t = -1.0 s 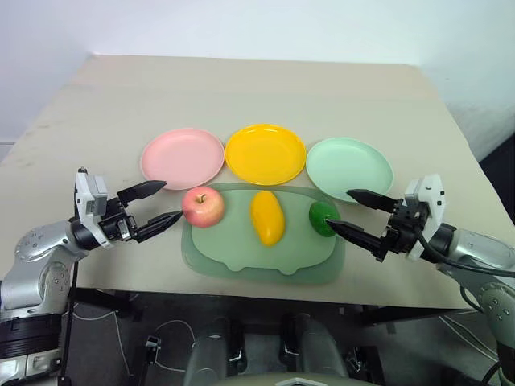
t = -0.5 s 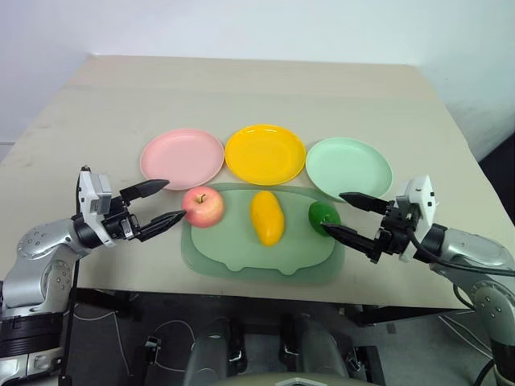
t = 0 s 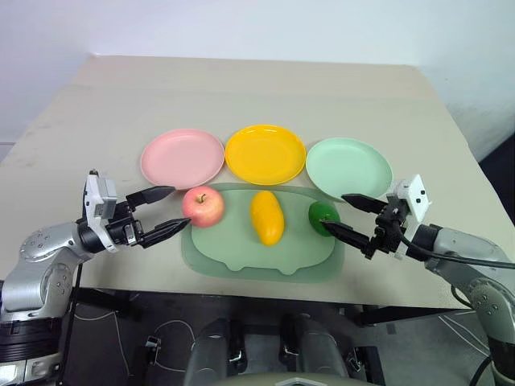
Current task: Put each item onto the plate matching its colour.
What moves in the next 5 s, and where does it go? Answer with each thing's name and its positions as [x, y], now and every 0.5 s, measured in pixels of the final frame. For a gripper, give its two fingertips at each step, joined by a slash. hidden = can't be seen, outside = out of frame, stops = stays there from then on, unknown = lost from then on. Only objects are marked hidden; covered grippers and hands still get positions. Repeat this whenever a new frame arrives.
green lime: [324, 219] [323, 217] [323, 213] [343, 152] [340, 157] [338, 163] [339, 164] [338, 164] [338, 164] hidden hidden
yellow mango: [267, 217] [267, 217] [267, 217] [267, 217] [266, 217] [265, 216] [264, 216] [262, 216] [261, 202] [258, 170] [253, 149]
pink-red apple: [203, 207] [203, 207] [203, 207] [203, 207] [202, 206] [201, 206] [201, 206] [200, 206] [198, 207] [193, 208] [191, 209]
left gripper: [175, 188]/[192, 219] [183, 188]/[198, 219] [185, 187]/[200, 218] [182, 187]/[198, 217] [173, 186]/[191, 217] [165, 186]/[184, 216] [165, 185]/[184, 216] [169, 186]/[188, 216] [170, 186]/[189, 217] [164, 186]/[185, 216] [161, 186]/[184, 215]
right gripper: [341, 196]/[320, 221] [337, 204]/[316, 227] [331, 208]/[312, 224] [351, 152]/[329, 163] [339, 156]/[316, 168] [327, 160]/[303, 173] [289, 187]/[268, 200] [271, 201]/[249, 215] [268, 191]/[246, 206] [265, 159]/[244, 173] [261, 132]/[240, 147]

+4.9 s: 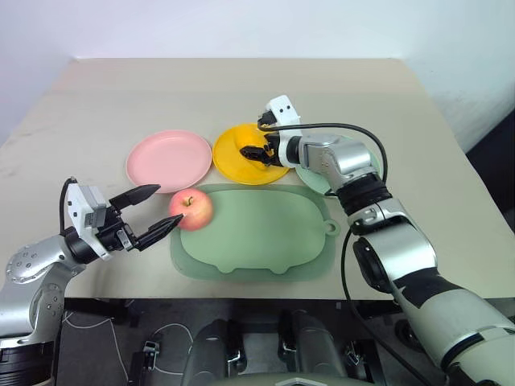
green lime: hidden hidden [329, 163] [332, 164] [334, 164] [336, 165] [339, 165] stops
yellow mango: [253, 149] [253, 152] [253, 154] [256, 154] [259, 155] [261, 155] [264, 154] stops
pink-red apple: [191, 209] [191, 209] [191, 209] [194, 208] [199, 206] [205, 204] [201, 194] [179, 137] [174, 153] [177, 155] [180, 155]
left gripper: [161, 186]/[183, 215] [161, 187]/[184, 215] [160, 187]/[183, 215] [170, 188]/[191, 214] [184, 186]/[203, 212] [198, 184]/[215, 211] [194, 176]/[212, 198] [165, 124]/[192, 133] [163, 141]/[188, 147] [153, 143]/[183, 151] [141, 161]/[167, 180]
right gripper: [260, 136]/[239, 150] [265, 116]/[242, 132] [282, 107]/[258, 126] [297, 132]/[274, 155] [309, 147]/[286, 172] [317, 144]/[292, 168] [319, 143]/[293, 167] [315, 144]/[290, 167] [319, 144]/[293, 166] [319, 146]/[293, 167] [327, 161]/[301, 181]

